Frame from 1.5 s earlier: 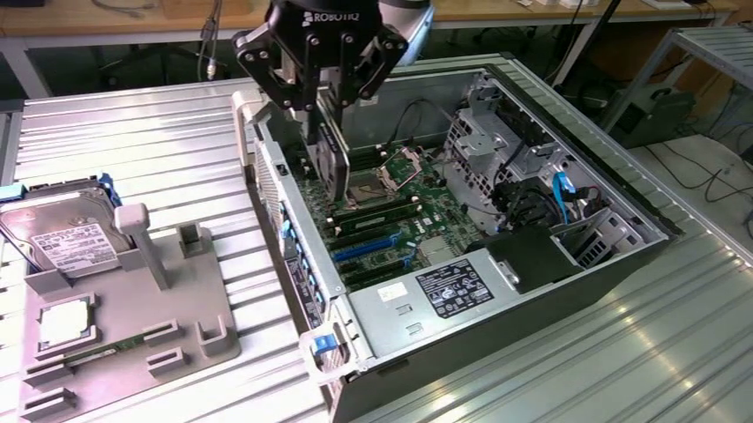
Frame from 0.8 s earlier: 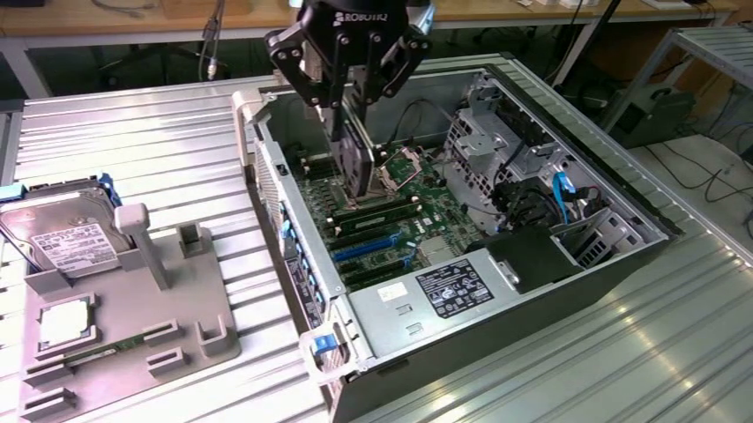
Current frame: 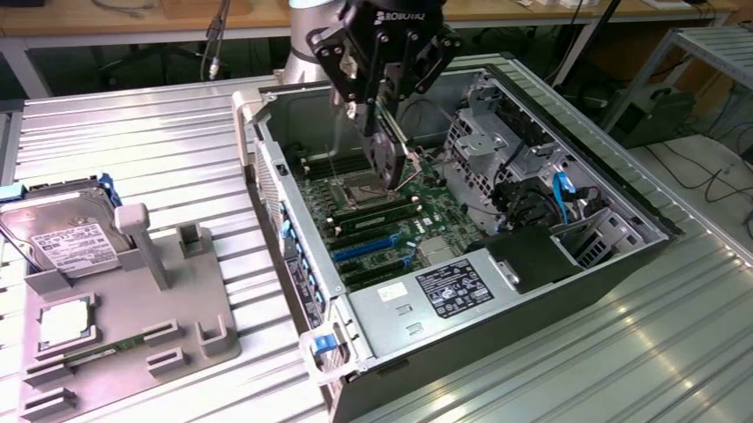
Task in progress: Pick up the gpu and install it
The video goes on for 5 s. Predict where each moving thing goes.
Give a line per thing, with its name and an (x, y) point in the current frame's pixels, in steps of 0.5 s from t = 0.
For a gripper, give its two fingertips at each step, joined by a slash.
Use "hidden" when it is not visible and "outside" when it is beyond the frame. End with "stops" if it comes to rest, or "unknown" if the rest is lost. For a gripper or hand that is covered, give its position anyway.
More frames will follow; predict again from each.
graphics card with black fan: (379, 134) (397, 130) (415, 126) (430, 123) (431, 122) (432, 121) (431, 119) stops
gripper: (382, 127)/(367, 130) (402, 124)/(387, 126) (425, 120)/(411, 123) (439, 118)/(425, 120) stops

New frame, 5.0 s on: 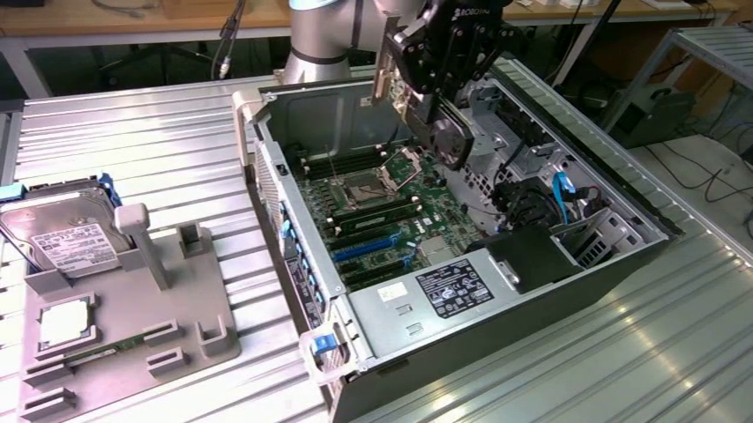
graphics card with black fan: (428, 115) (426, 114) (423, 113) (420, 113) (418, 112) (416, 111) (414, 110) stops

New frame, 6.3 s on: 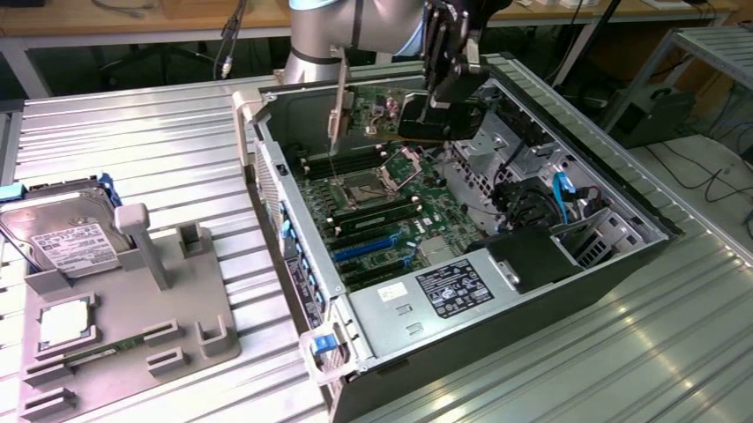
graphics card with black fan: (407, 114) (406, 116) (405, 118) (404, 120) (402, 127) (396, 150) (389, 173) (382, 196) (379, 202) (375, 209) (371, 215)
gripper: (427, 108)/(430, 119) (426, 109)/(431, 119) (425, 109)/(431, 119) (424, 110)/(430, 120) (422, 115)/(428, 125) (421, 119)/(428, 128) (415, 131)/(422, 141) (405, 172)/(411, 182) (390, 201)/(395, 211) (387, 208)/(393, 218) (385, 209)/(390, 218)

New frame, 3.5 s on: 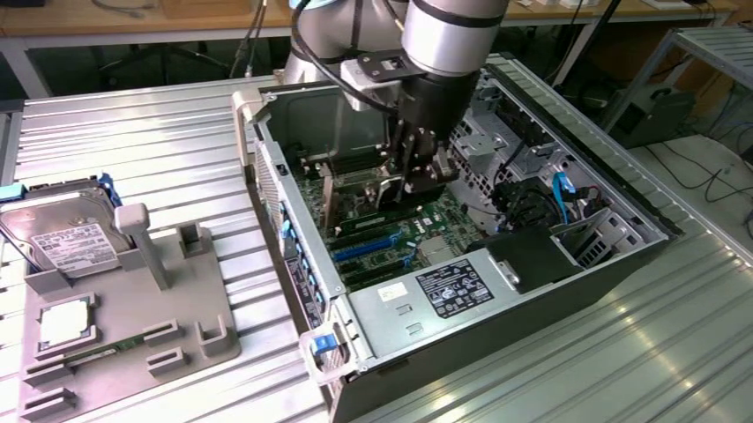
graphics card with black fan: (382, 196) (379, 202) (375, 209) (371, 215) (368, 220) (367, 224) (366, 226) (364, 227) (362, 228) stops
gripper: (405, 172)/(411, 182) (390, 201)/(395, 211) (387, 208)/(393, 218) (385, 209)/(390, 218) (384, 212)/(389, 222) (383, 217)/(388, 226) (381, 217)/(387, 227) (380, 219)/(385, 229) stops

